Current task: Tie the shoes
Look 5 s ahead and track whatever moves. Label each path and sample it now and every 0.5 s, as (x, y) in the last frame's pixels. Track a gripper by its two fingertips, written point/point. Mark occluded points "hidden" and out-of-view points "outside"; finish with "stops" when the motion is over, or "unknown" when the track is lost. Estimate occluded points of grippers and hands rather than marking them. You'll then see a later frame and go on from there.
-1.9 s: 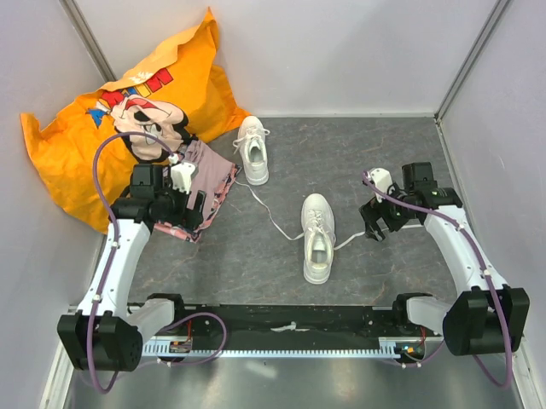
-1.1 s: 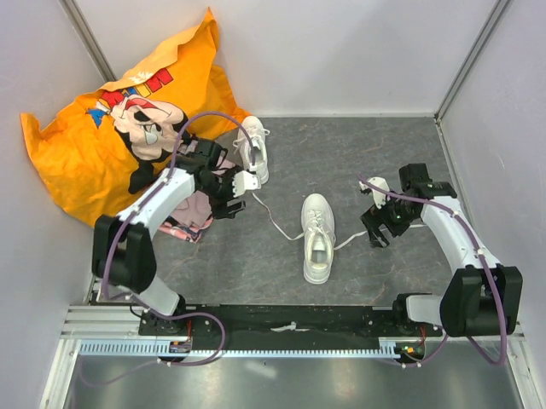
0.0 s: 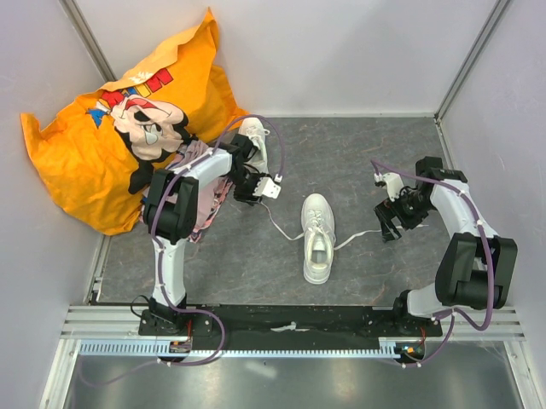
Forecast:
white shoelace: (319, 225) (319, 225) (320, 226) (321, 229) (322, 232) (321, 233) (311, 234) (299, 233) (285, 233) (280, 238) (284, 234)
robot's left gripper: (259, 194)/(254, 205) (259, 198)/(255, 205) (256, 202)/(256, 202) (256, 214)/(256, 214) (255, 226)/(255, 226) (251, 231)/(251, 231) (242, 244)/(242, 244) (235, 253)/(235, 253) (232, 255)/(232, 255) (230, 266)/(230, 266) (240, 254)/(240, 254)
robot's right gripper: (384, 240)/(402, 226) (385, 237)/(402, 223) (385, 236)/(402, 222) (386, 234)/(402, 217) (384, 238)/(396, 221) (390, 231)/(390, 231) (367, 185)/(367, 185) (306, 203)/(306, 203) (246, 217)/(246, 217) (234, 227)/(237, 223) (252, 206)/(260, 196)

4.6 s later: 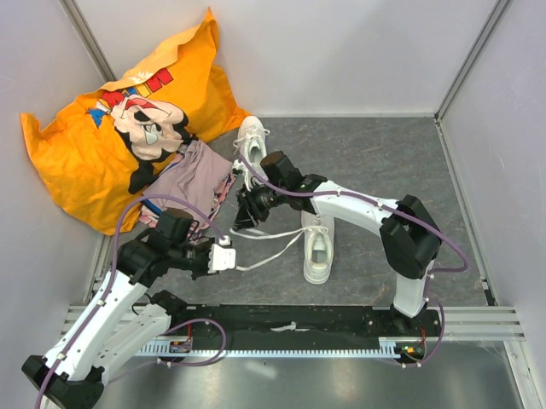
white shoelace: (280, 239) (285, 233) (290, 228) (292, 227) (288, 230) stops
robot's left gripper: (230, 266)/(230, 266) (241, 251)/(241, 251) (273, 180)/(273, 180) (288, 174)/(288, 174) (287, 190)/(287, 190) (286, 194)/(286, 194) (284, 200)/(284, 200) stops
robot's right gripper: (234, 228)/(238, 223) (255, 204)/(262, 195) (309, 195)/(317, 188) (324, 215)/(329, 205) (318, 229)/(323, 218) (288, 246)/(291, 231) (283, 246)/(285, 230) (274, 251)/(275, 238) (271, 252)/(272, 240) (271, 255)/(272, 244) (271, 251)/(271, 251)

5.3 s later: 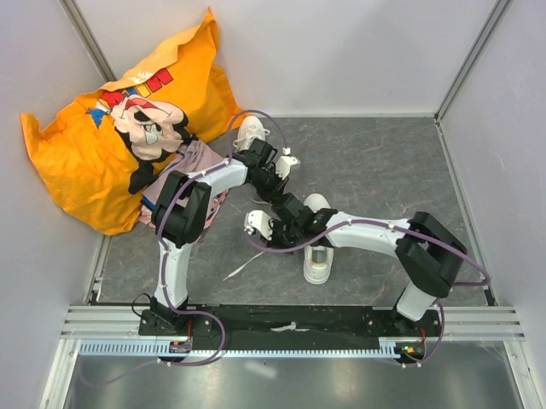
white shoelace: (288, 231) (298, 233) (305, 236) (299, 241) (295, 242) stops
robot's left gripper: (282, 205)/(282, 205) (276, 217)/(276, 217) (261, 244)/(261, 244) (254, 241)/(254, 245) (293, 201)/(293, 207) (309, 213)/(309, 217) (313, 218)/(313, 222) (313, 223)/(313, 226) (313, 224)/(313, 224) (315, 219)/(315, 219) (313, 225)/(313, 225)
robot's right gripper: (273, 248)/(273, 248) (295, 243)/(295, 243) (328, 244)/(328, 244) (332, 247)/(332, 247) (333, 234)/(333, 234) (330, 234)/(330, 234) (329, 235)/(329, 235) (328, 232)/(328, 232) (326, 232)/(326, 232) (322, 233)/(322, 233) (321, 226)/(321, 226)

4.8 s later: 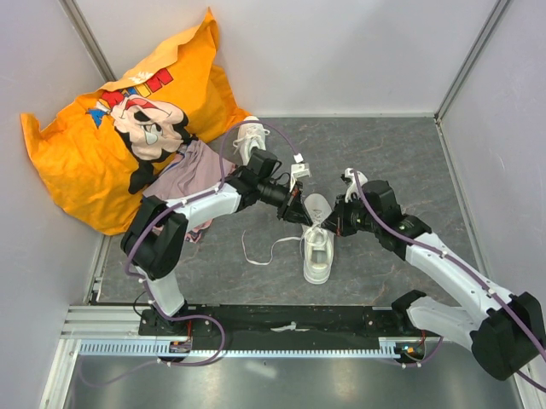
robot's left gripper: (313, 224)/(313, 224) (314, 225)/(314, 225) (313, 230)/(313, 230) (315, 234)/(315, 234) (314, 235)/(314, 235) (314, 235)/(314, 235) (313, 236)/(313, 237) (308, 219)/(309, 222) (313, 216)/(314, 220) (316, 223)/(316, 227) (315, 227)/(315, 227)

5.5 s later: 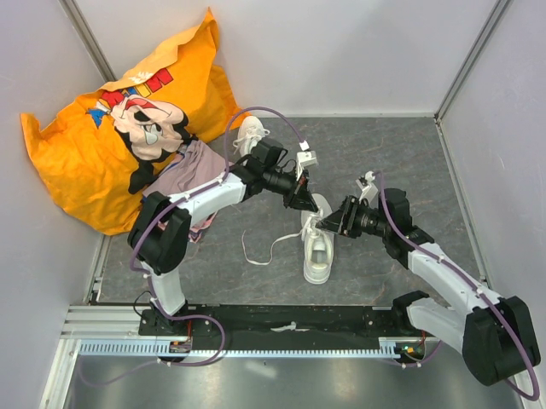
white shoelace: (294, 236) (294, 235) (294, 233) (294, 233) (294, 233) (294, 233) (302, 225) (316, 221) (325, 223) (322, 225) (316, 228)
robot's left gripper: (318, 210)/(318, 210) (316, 193)/(316, 193) (314, 192)/(314, 192) (314, 198)/(314, 198) (313, 203)/(313, 203) (312, 204)/(312, 204) (311, 203)/(311, 203) (302, 198)/(302, 198) (280, 208)/(280, 208) (250, 197)/(250, 197) (221, 208)/(221, 208)
robot's right gripper: (317, 224)/(324, 226) (319, 229)/(332, 218) (289, 258)/(287, 231) (284, 265)/(275, 243) (277, 263)/(267, 244) (271, 256)/(271, 256) (283, 230)/(283, 230) (350, 211)/(350, 211) (385, 211)/(385, 211) (408, 222)/(408, 222) (402, 235)/(402, 235)

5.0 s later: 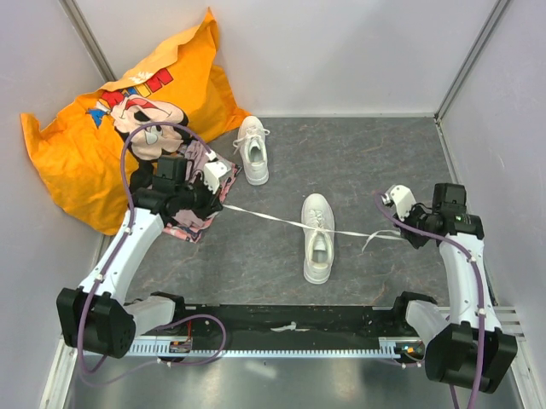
white shoelace: (317, 228) (312, 231) (307, 233) (301, 235) (301, 235) (301, 235) (301, 235) (306, 234) (318, 236) (322, 239) (322, 239)
robot's left gripper: (222, 207)/(222, 207) (221, 217)/(221, 217) (221, 216)/(228, 224) (226, 221)/(232, 229) (227, 217)/(233, 225) (227, 216)/(233, 224) (227, 216)/(233, 223) (228, 218)/(233, 225) (228, 219)/(232, 228) (222, 201)/(230, 215) (245, 195)/(250, 214)
robot's right gripper: (402, 234)/(402, 234) (398, 236)/(400, 233) (394, 231)/(409, 216) (371, 255)/(379, 242) (356, 251)/(366, 239) (355, 246)/(363, 237) (353, 247)/(361, 237) (362, 241)/(362, 241) (422, 236)/(422, 236) (416, 254)/(432, 237) (393, 222)/(409, 199)

